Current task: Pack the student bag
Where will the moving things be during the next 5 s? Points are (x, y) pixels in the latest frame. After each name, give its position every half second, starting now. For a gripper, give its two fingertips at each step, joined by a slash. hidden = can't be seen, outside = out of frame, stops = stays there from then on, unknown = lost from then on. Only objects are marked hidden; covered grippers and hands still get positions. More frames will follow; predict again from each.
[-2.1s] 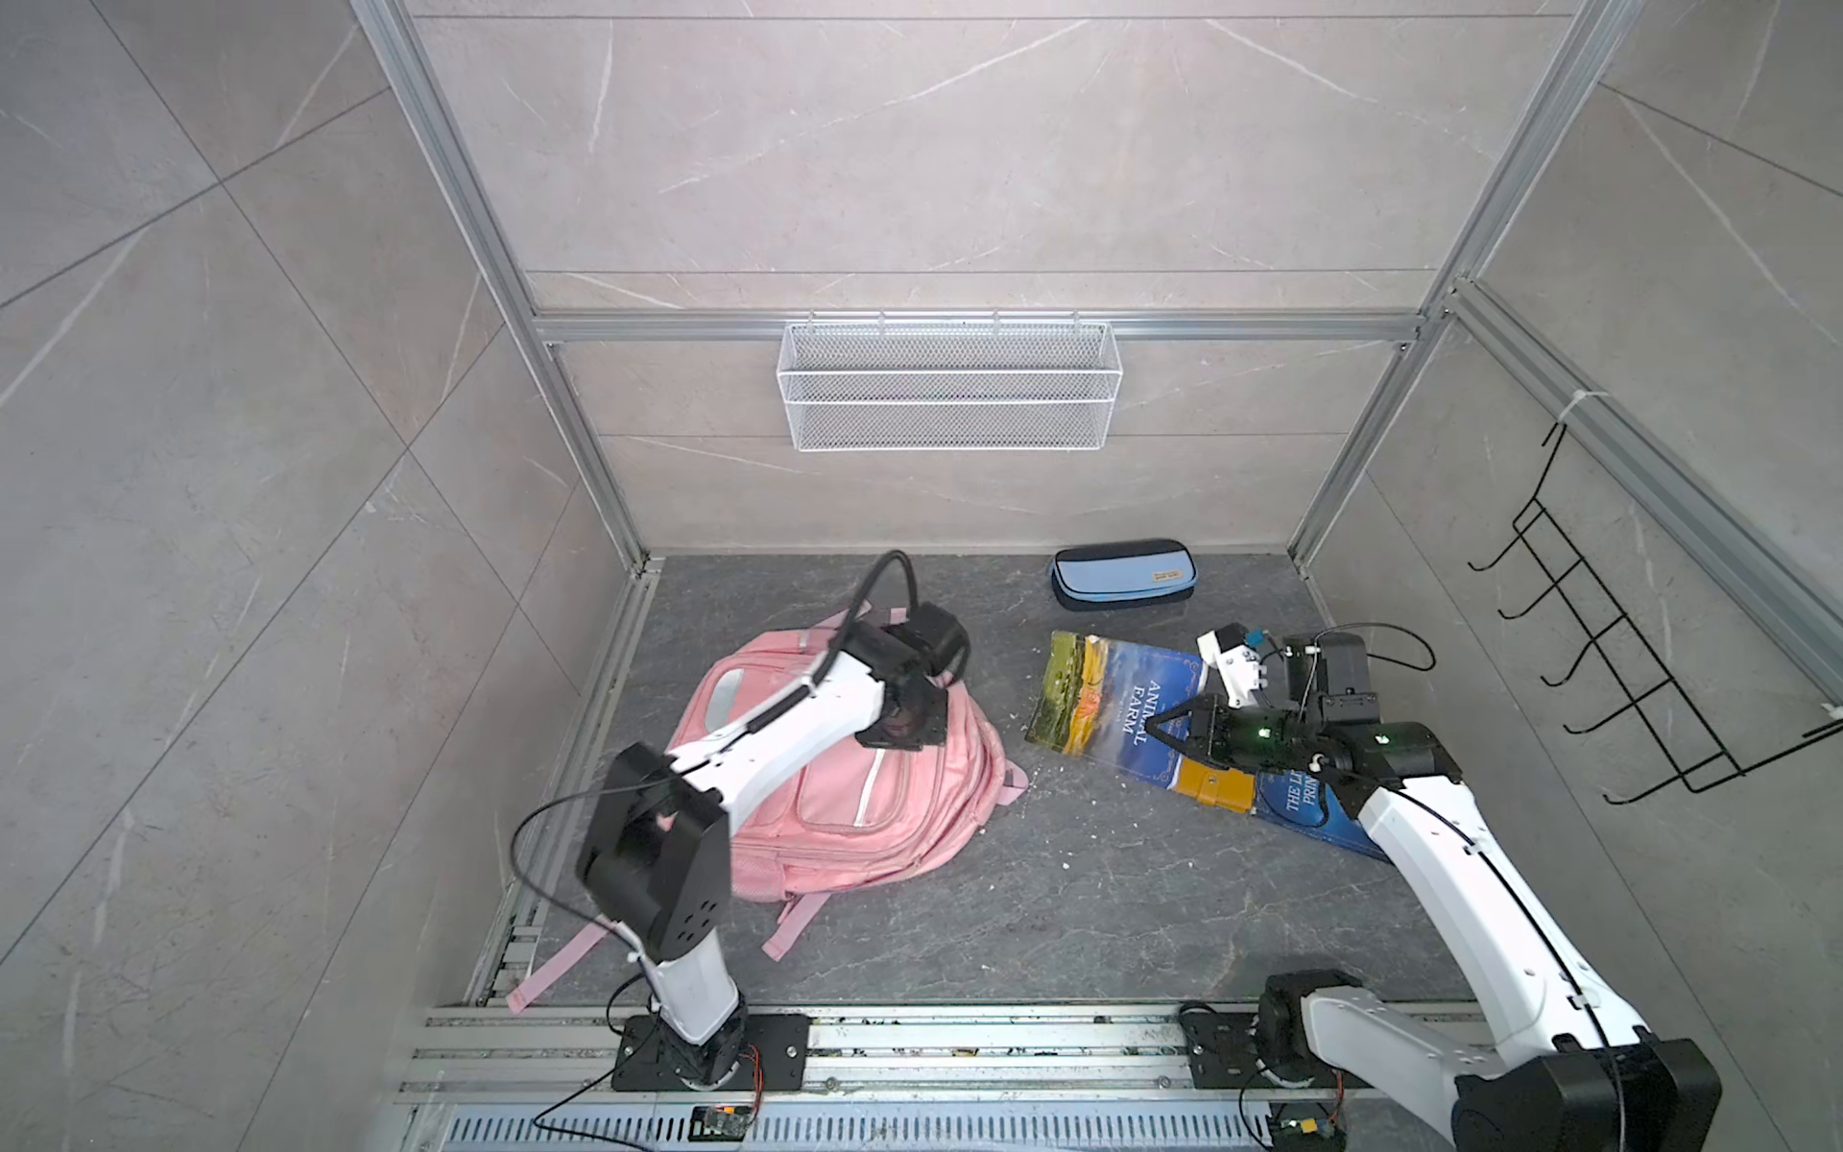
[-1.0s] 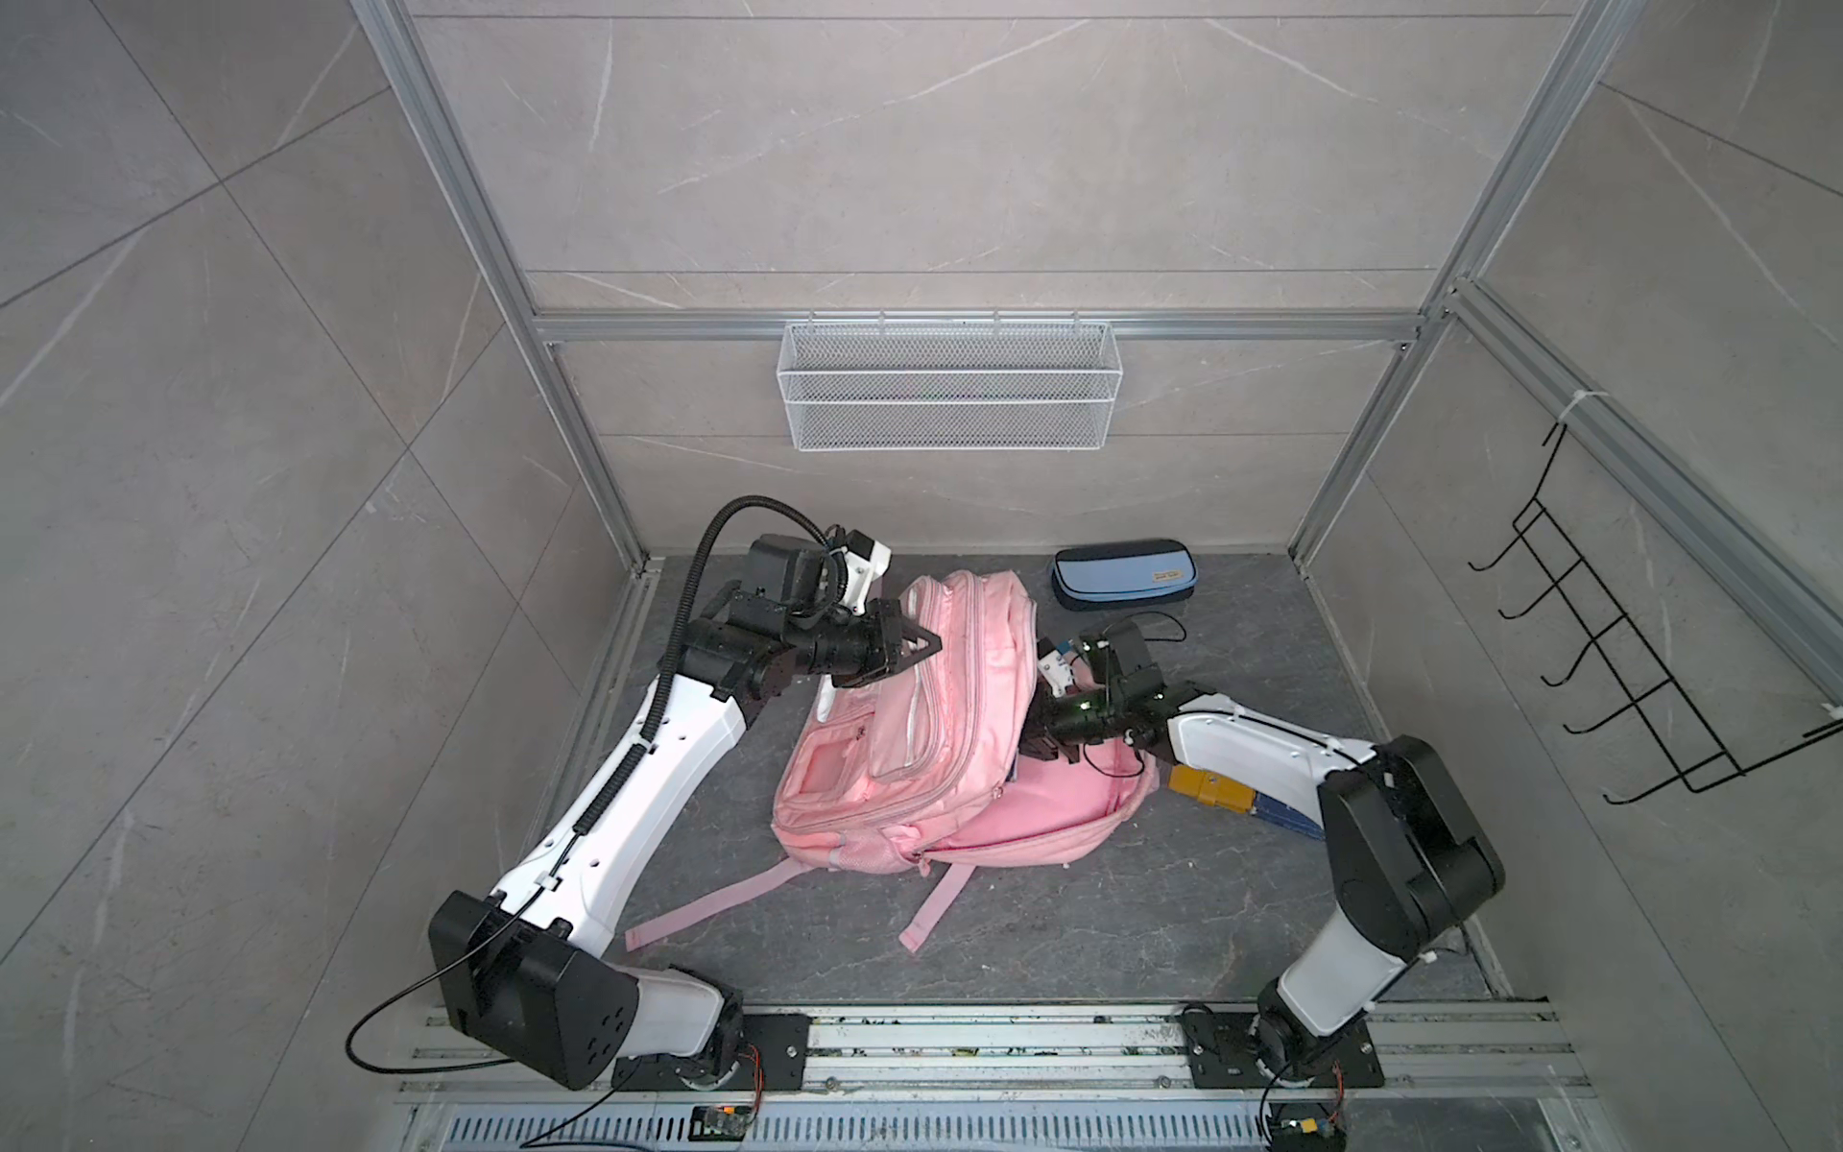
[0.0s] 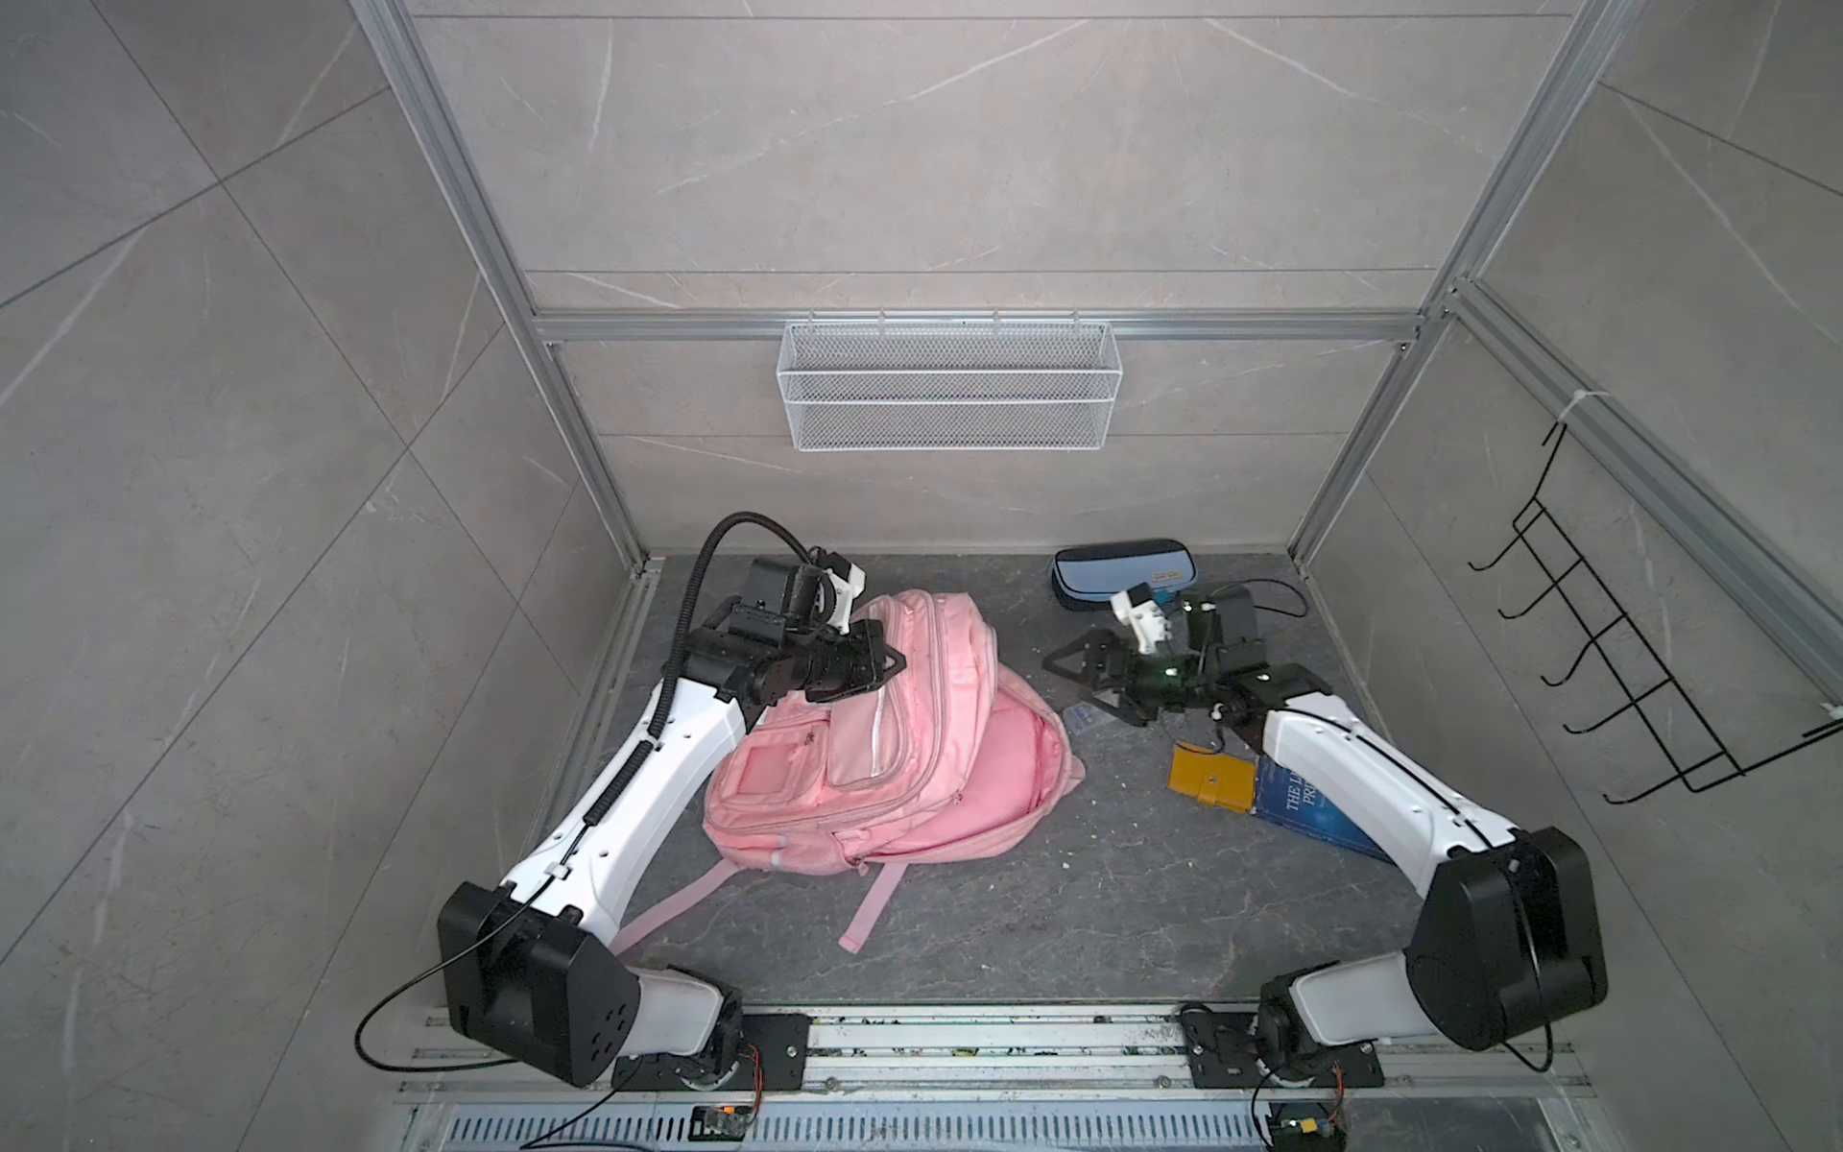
pink backpack: (893, 740) (864, 760) stops
robot's left gripper: (903, 661)/(904, 660) (917, 714)/(981, 715) (1043, 741)/(1109, 766) (1090, 747)/(1154, 771) (1134, 732)/(1193, 745) (1169, 794)/(1224, 800) (1175, 794)/(1228, 799) (1165, 794)/(1218, 799) (1155, 802)/(1208, 807) (1162, 797)/(1214, 801) (1165, 788)/(1217, 792)
robot's right gripper: (1045, 664)/(1080, 692) (1221, 686)/(1272, 733) (1258, 700)/(1318, 742) (1280, 717)/(1337, 761) (1306, 729)/(1347, 787) (1274, 741)/(1330, 792) (1299, 695)/(1361, 736) (1323, 733)/(1375, 787) (1299, 708)/(1358, 751) (1306, 700)/(1364, 742) (1319, 711)/(1370, 761)

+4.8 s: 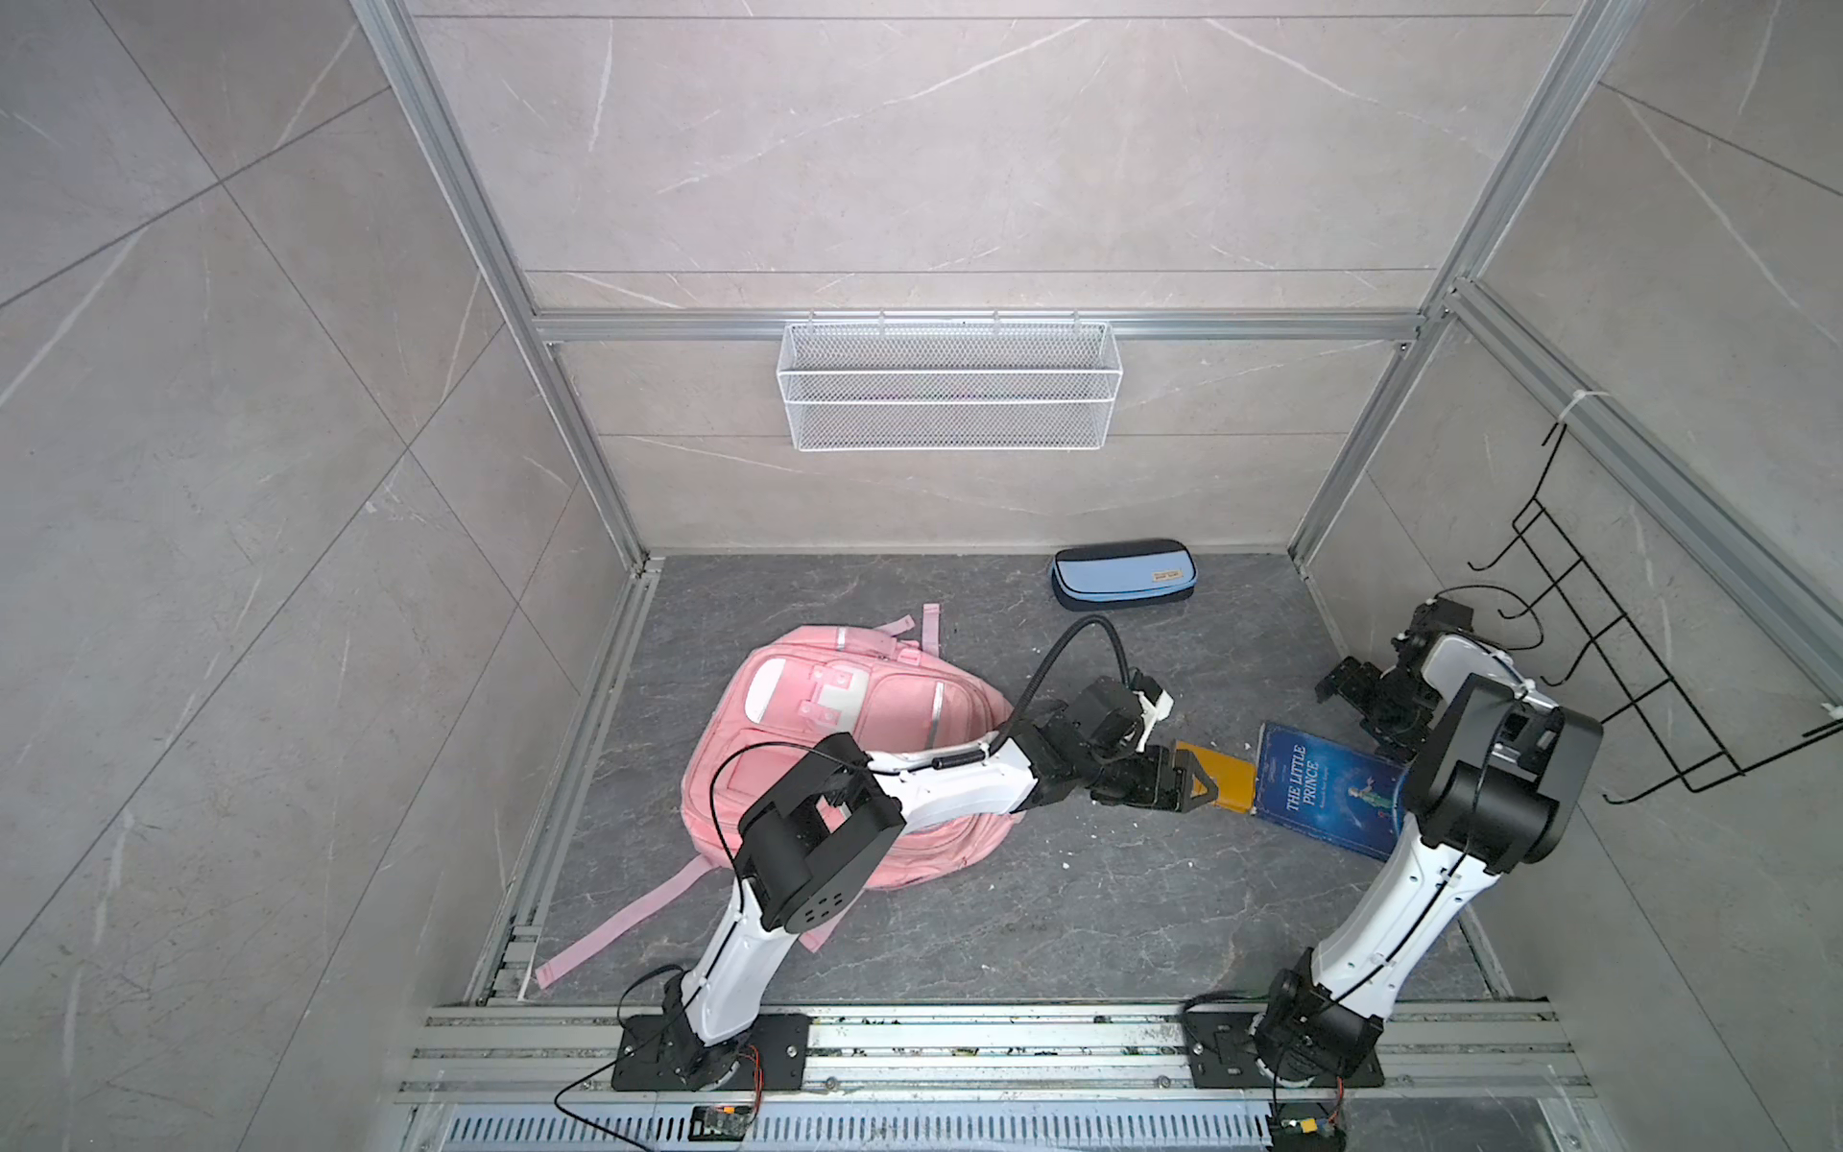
blue Little Prince book: (1336, 795) (1349, 841) (1361, 879) stops
yellow wallet: (1212, 778) (1212, 778) (1212, 778) (1212, 778) (1212, 778) (1210, 774) (1204, 767) (1187, 750) (1176, 741) stops
black wire hook rack: (1633, 639) (1624, 639) (1617, 641) (1616, 644) (1650, 642) (1674, 639) (1675, 640) (1665, 641) (1643, 634) (1625, 626) (1652, 639)
robot's left gripper: (1171, 787)/(1223, 791) (1158, 786)/(1210, 790) (1171, 793)/(1221, 796) (1192, 791)/(1241, 795) (1244, 827)/(1284, 831) (1290, 846)/(1327, 849) (1303, 826)/(1307, 826) (1263, 805)/(1263, 805) (1166, 780)/(1170, 780) (1128, 769)/(1144, 771) (1133, 771)/(1151, 775)
robot's right gripper: (1321, 701)/(1375, 749) (1319, 714)/(1366, 765) (1304, 764)/(1356, 820) (1353, 804)/(1409, 871) (1393, 806)/(1439, 880) (1388, 790)/(1425, 863) (1381, 783)/(1415, 854) (1365, 783)/(1401, 850) (1309, 776)/(1347, 841) (1274, 763)/(1320, 828) (1331, 721)/(1376, 788)

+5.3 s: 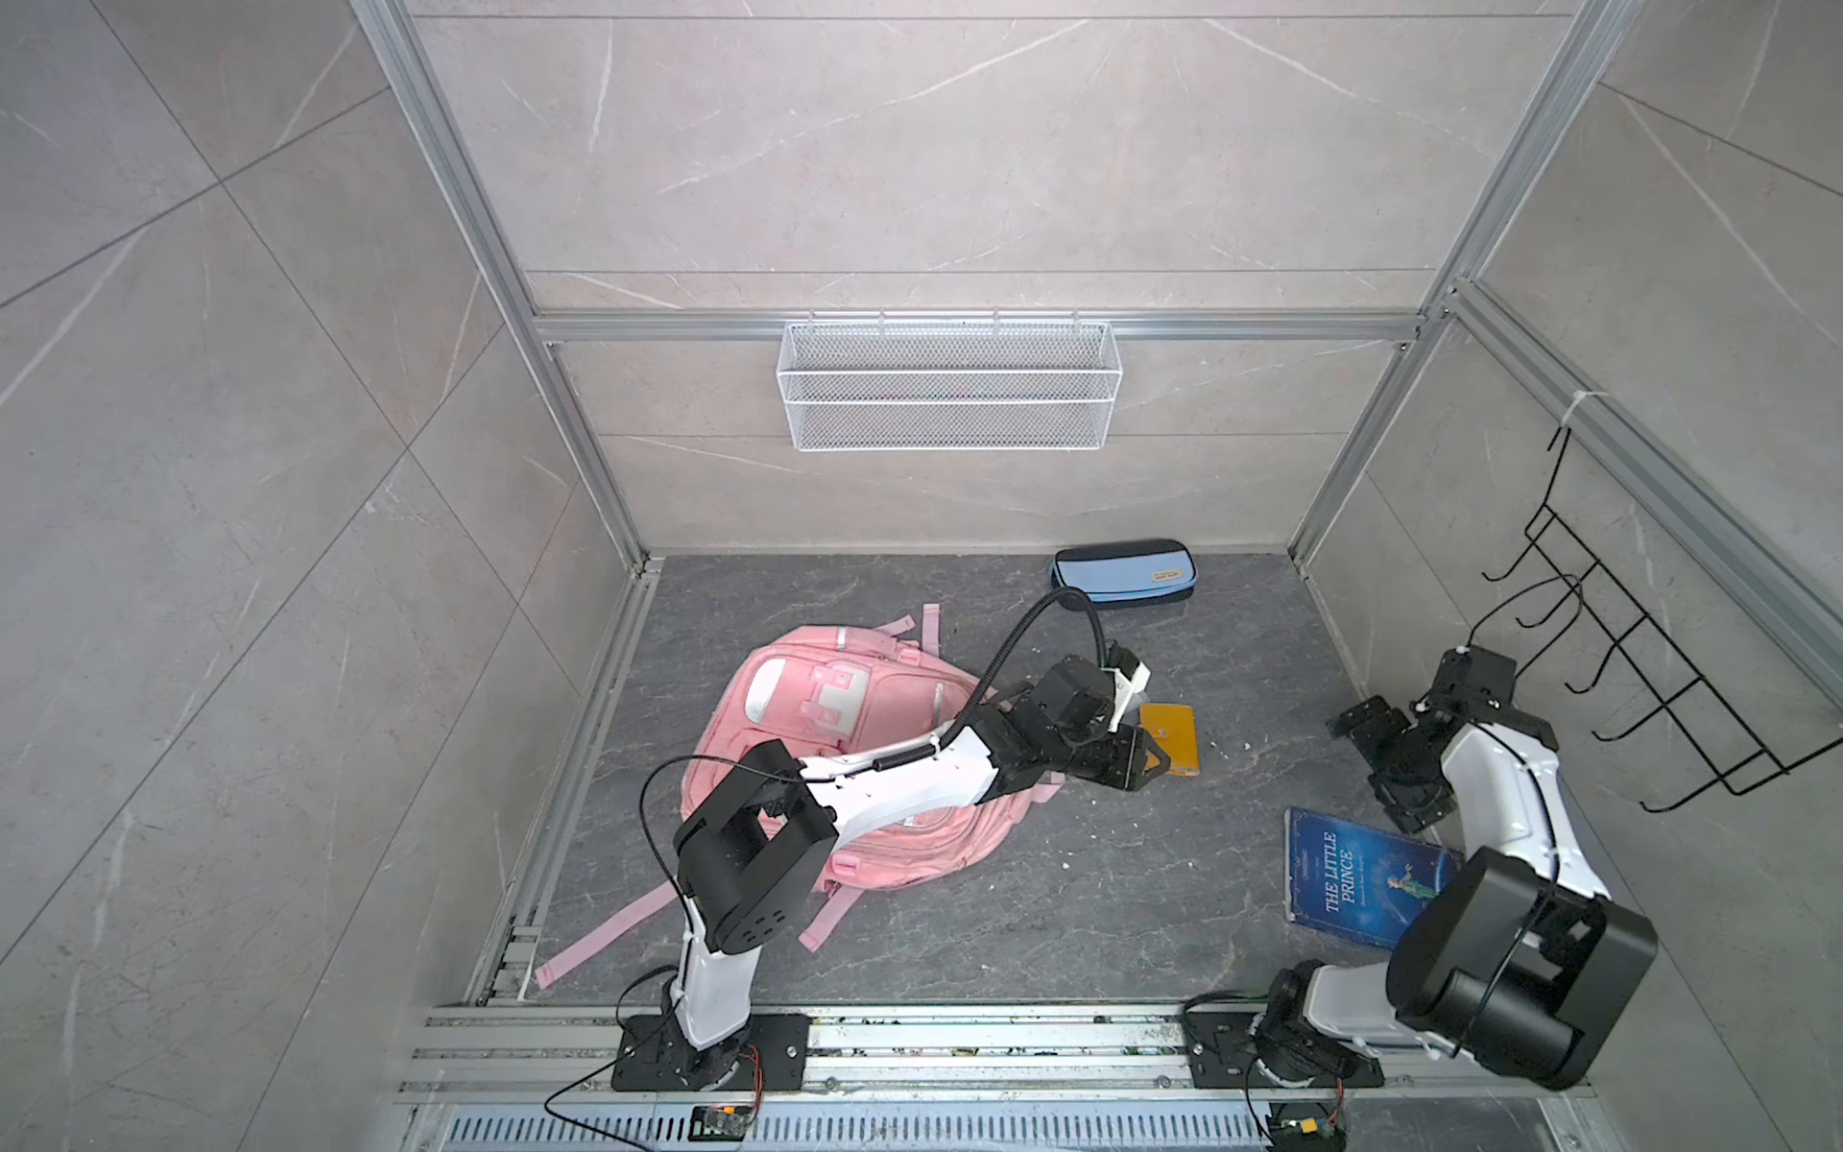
blue Little Prince book: (1368, 881) (1368, 881) (1368, 881) (1368, 881) (1344, 827) (1324, 783) (1318, 780) (1315, 780) (1308, 775) (1292, 762) (1260, 738)
black wire hook rack: (1650, 639) (1650, 639) (1650, 639) (1650, 639) (1650, 639) (1650, 639) (1650, 639) (1650, 639) (1652, 639) (1641, 636) (1611, 629)
robot's left gripper: (1157, 758)/(1176, 763) (1144, 773)/(1188, 786) (1127, 781)/(1176, 799) (1115, 763)/(1163, 777) (1114, 760)/(1162, 770) (1093, 757)/(1140, 763) (1097, 752)/(1142, 758) (1094, 759)/(1141, 765) (1127, 734)/(1175, 740) stops
robot's right gripper: (1337, 738)/(1386, 808) (1331, 837)/(1371, 919) (1329, 887)/(1342, 972) (1338, 884)/(1347, 944) (1292, 822)/(1301, 847) (1207, 772)/(1222, 796) (1287, 740)/(1342, 799) (1350, 775)/(1403, 838) (1346, 766)/(1397, 828) (1313, 760)/(1365, 818) (1246, 757)/(1302, 806)

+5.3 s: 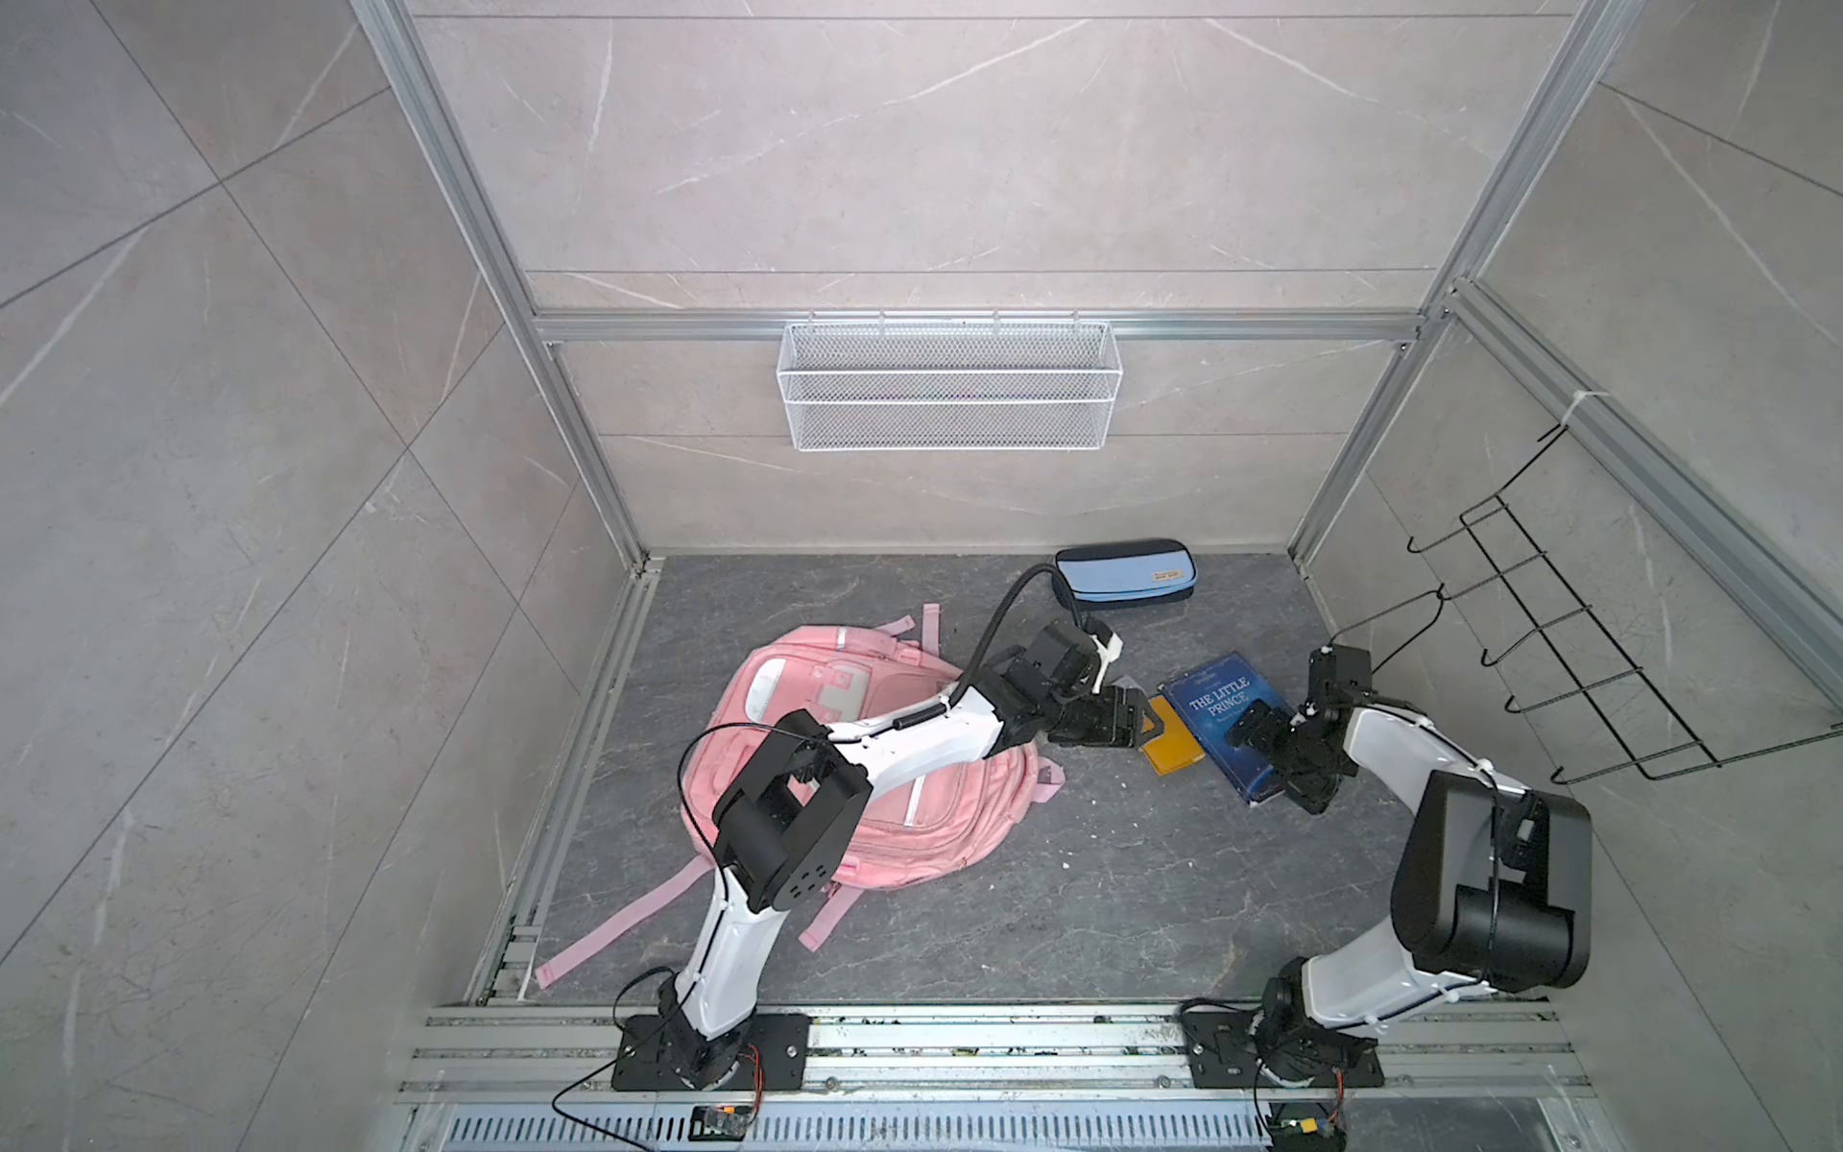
yellow wallet: (1166, 737) (1166, 737) (1166, 737) (1166, 737) hidden (1163, 720) (1161, 711) (1161, 709) (1161, 708) stops
black wire hook rack: (1593, 625) (1646, 639) stops
robot's left gripper: (1126, 726)/(1170, 726) (1135, 739)/(1180, 740) (1176, 755)/(1223, 757) (1191, 789)/(1236, 781) (1192, 758)/(1230, 746) (1193, 753)/(1229, 740) (1192, 753)/(1227, 740) (1194, 750)/(1229, 735) (1191, 752)/(1225, 736) (1195, 751)/(1228, 735) (1177, 730)/(1207, 711)
robot's right gripper: (1228, 743)/(1283, 791) (1306, 709)/(1360, 765) (1295, 697)/(1355, 744) (1269, 714)/(1329, 755) (1226, 756)/(1282, 789) (1268, 695)/(1332, 732) (1249, 711)/(1307, 747) (1224, 751)/(1268, 783) (1260, 699)/(1316, 739) (1251, 713)/(1299, 745) (1244, 762)/(1260, 776)

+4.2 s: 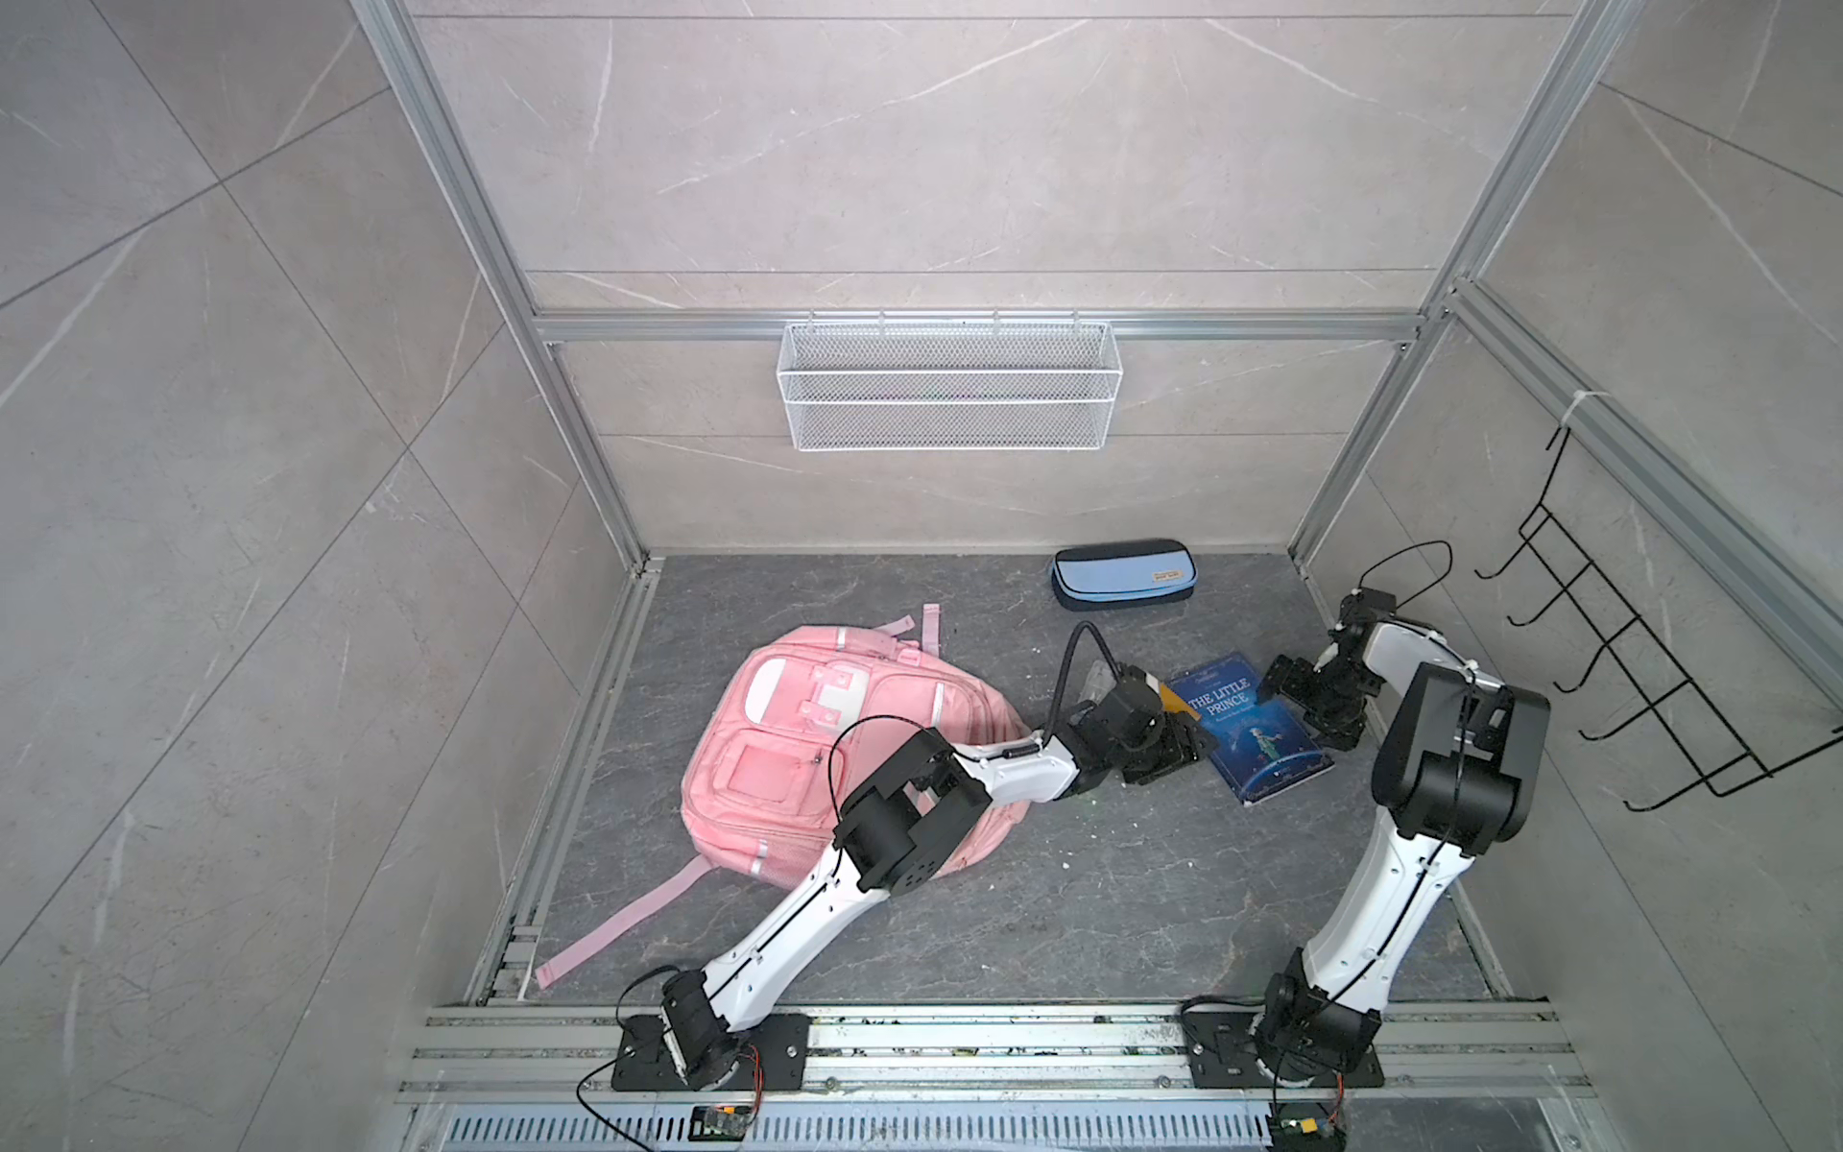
blue Little Prince book: (1247, 726) (1226, 728) (1199, 741) (1168, 760) (1138, 771) (1097, 780) (1076, 784) (1100, 758) (1123, 732) (1163, 722) (1146, 726)
yellow wallet: (1161, 708) (1158, 698) (1145, 699) (1116, 707) (1093, 712) (1083, 717) hidden hidden hidden (1088, 723) (1088, 723)
small clear plastic case: (1097, 688) hidden hidden (1056, 687) stops
robot's left gripper: (1191, 752)/(1225, 736) (1190, 743)/(1222, 726) (1163, 738)/(1194, 721) (1138, 771)/(1166, 760) (1143, 773)/(1146, 772) (1063, 765)/(1065, 765) (1026, 798)/(1027, 799) (997, 799)/(1005, 802) (922, 706)/(978, 705) (945, 733)/(971, 739) (943, 690)/(944, 691)
robot's right gripper: (1258, 703)/(1314, 740) (1247, 739)/(1278, 761) (1234, 772)/(1248, 785) (1191, 797)/(1202, 808) (1180, 811)/(1206, 836) (1166, 662)/(1210, 680) (1082, 690)/(1090, 691) (1074, 723)/(1073, 722) (1144, 678)/(1150, 678) (1200, 678)/(1207, 680) (1191, 682)/(1197, 685)

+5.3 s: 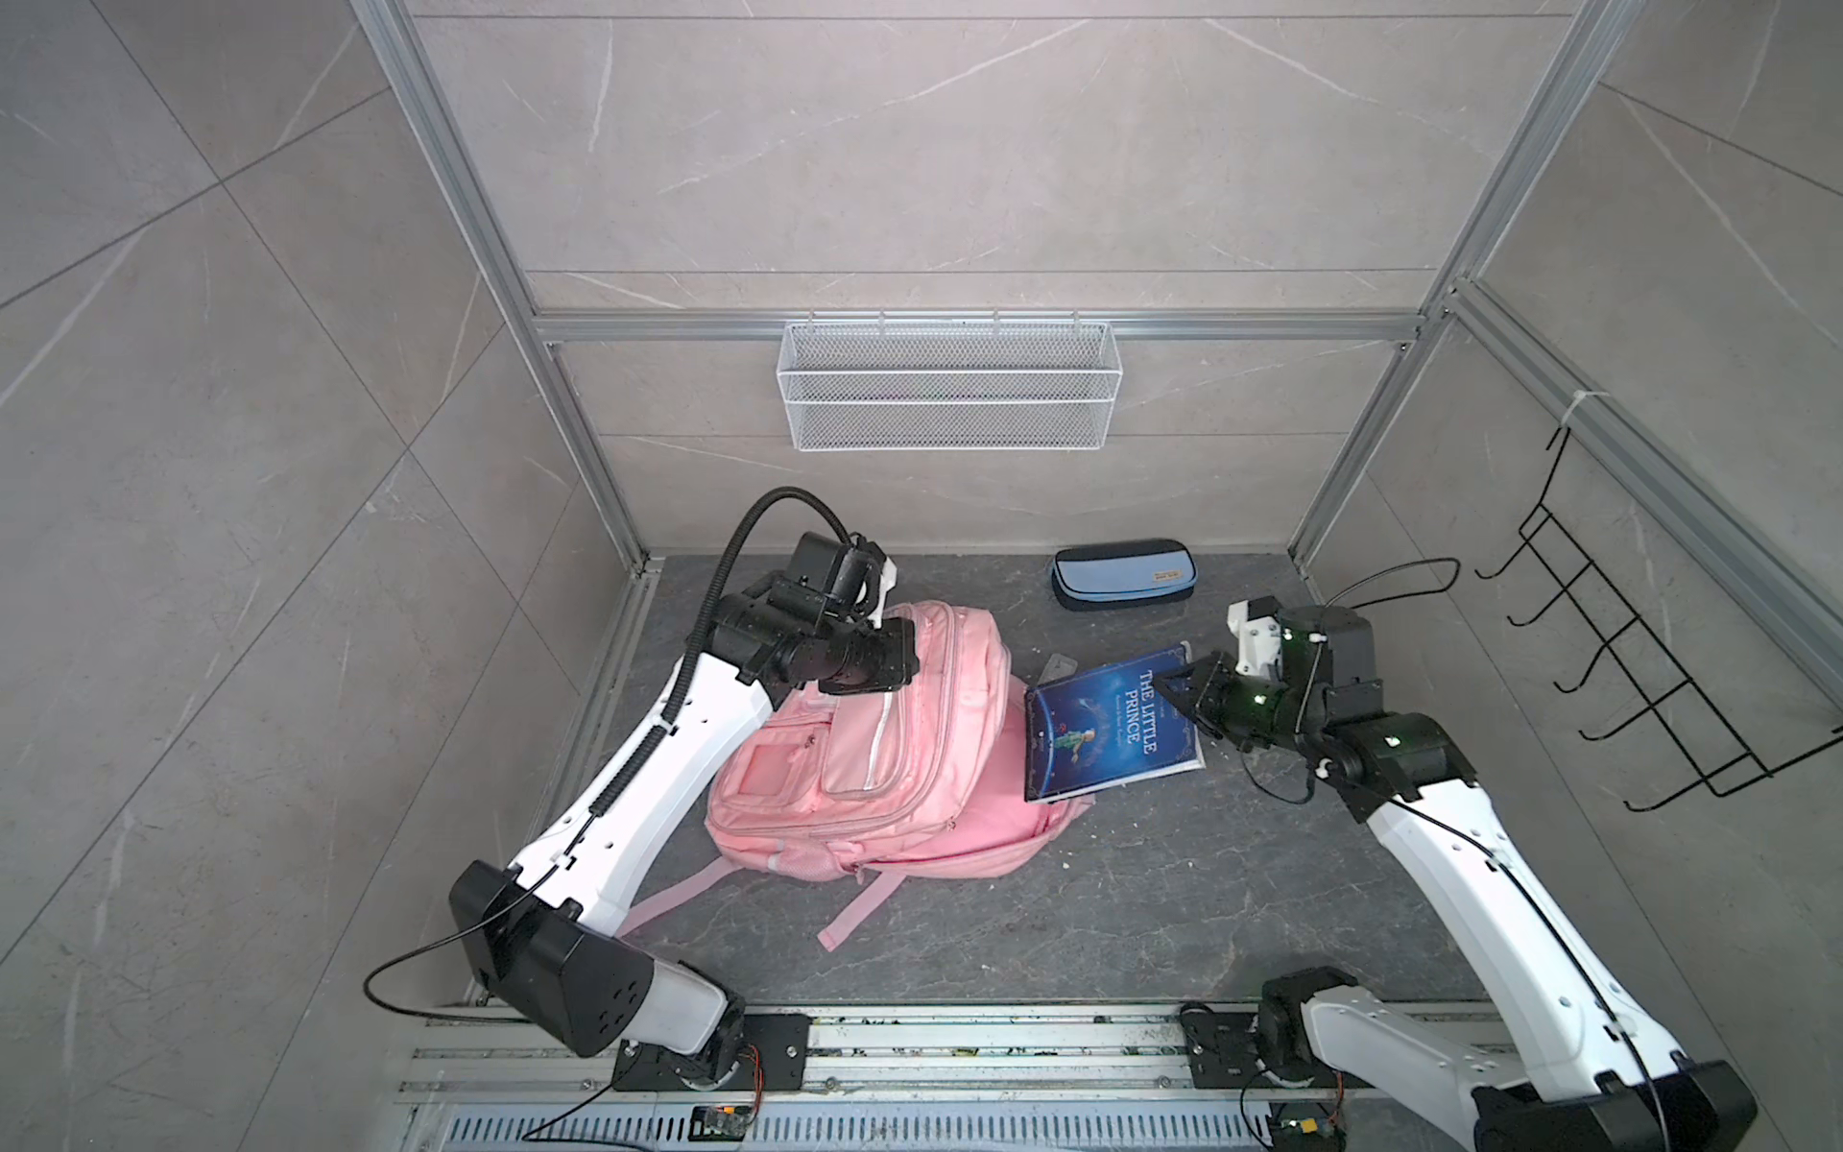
pink backpack: (893, 749) (947, 746) (956, 742) (957, 744) (947, 753) (942, 760) (942, 760) (958, 737) (969, 716) stops
blue Little Prince book: (1114, 723) (994, 708) hidden hidden hidden hidden hidden hidden hidden hidden hidden
robot's left gripper: (921, 663)/(921, 663) (964, 648)/(964, 648) (976, 637)/(977, 636) (978, 638)/(979, 637) (1009, 669)/(1030, 654) (885, 833)/(931, 803) (857, 883)/(897, 837) (896, 828)/(896, 828) (916, 762)/(916, 762) stops
robot's right gripper: (1154, 680)/(1159, 684) (1030, 681)/(1033, 685) (982, 694)/(996, 712) (1070, 628)/(1101, 668) (1085, 753)/(1143, 761) (1000, 844)/(1055, 823) (981, 841)/(1039, 819) (985, 846)/(1038, 819) (982, 857)/(1018, 834) (996, 800)/(1031, 793) (996, 795)/(1008, 792)

